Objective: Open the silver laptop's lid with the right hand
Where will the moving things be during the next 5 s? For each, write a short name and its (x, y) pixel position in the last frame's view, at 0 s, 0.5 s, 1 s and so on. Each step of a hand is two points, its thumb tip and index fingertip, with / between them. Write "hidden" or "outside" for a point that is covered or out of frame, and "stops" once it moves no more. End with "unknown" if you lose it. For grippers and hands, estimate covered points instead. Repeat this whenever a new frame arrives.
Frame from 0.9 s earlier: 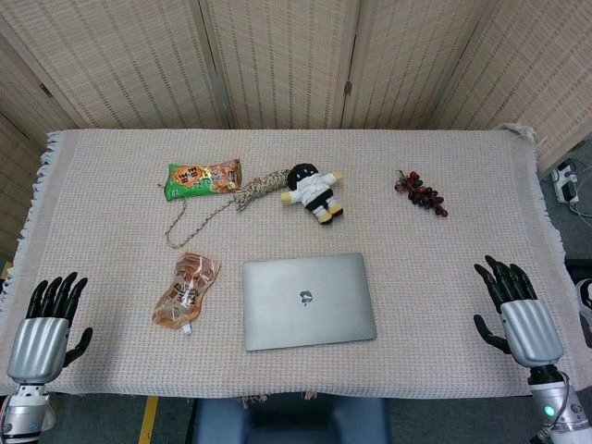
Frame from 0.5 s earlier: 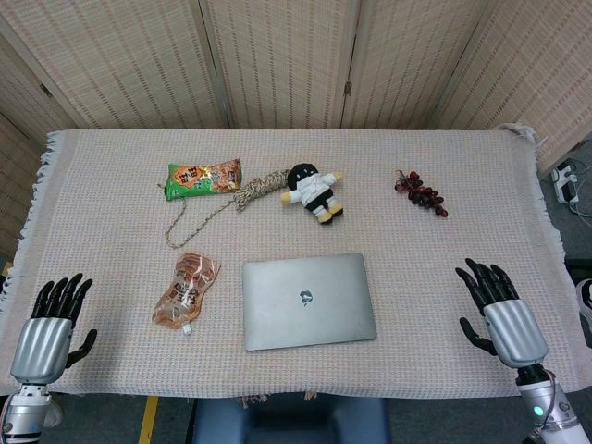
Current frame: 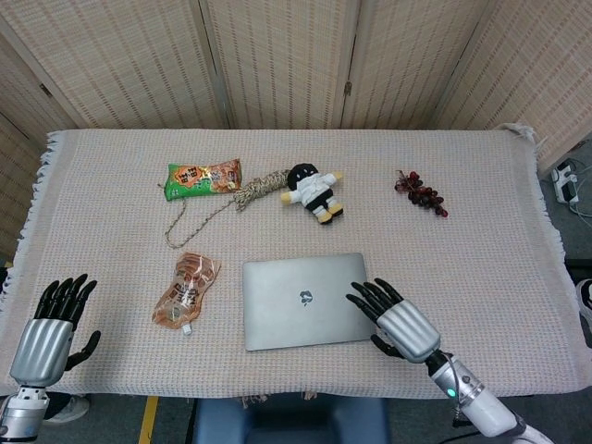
silver laptop: (308, 302) (308, 302) (308, 302) (308, 302) (307, 301) (306, 300) (306, 298) (305, 294) (303, 290) (302, 285) (302, 280)
left robot hand: (98, 333)/(95, 282) (102, 334)/(100, 283) (102, 335)/(101, 284) (102, 336)/(100, 285) (101, 337)/(99, 286) (100, 338)/(97, 288) (100, 338)/(97, 288) (100, 339)/(97, 288) (110, 338)/(110, 288) (135, 343)/(142, 294) (172, 351)/(192, 314)
right robot hand: (373, 338)/(347, 296) (316, 344)/(285, 312) (314, 348)/(282, 317) (311, 349)/(279, 318) (308, 347)/(276, 317) (304, 345)/(272, 315) (304, 343)/(273, 314) (302, 339)/(272, 313) (299, 333)/(269, 310) (295, 322)/(267, 300) (294, 311)/(266, 288)

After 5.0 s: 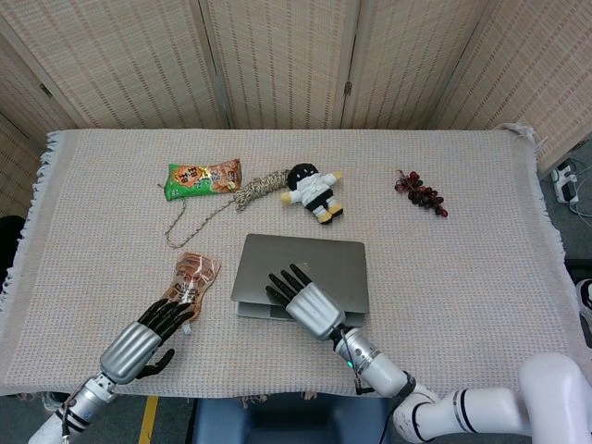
silver laptop: (302, 280) (301, 276) (300, 273) (299, 270) (299, 266) (299, 264) (300, 262) (300, 253) (301, 242) (302, 236) (302, 236)
left robot hand: (172, 351)/(192, 314) (210, 350)/(237, 317) (226, 342)/(252, 312) (229, 341)/(254, 312) stops
right robot hand: (294, 311)/(266, 288) (290, 303)/(265, 281) (289, 297)/(264, 274) (287, 291)/(263, 268) (288, 285)/(265, 260) (290, 277)/(269, 248) (303, 243)/(283, 214) (319, 207)/(302, 177) (334, 184)/(322, 152) (351, 170)/(341, 137) (360, 171)/(349, 136)

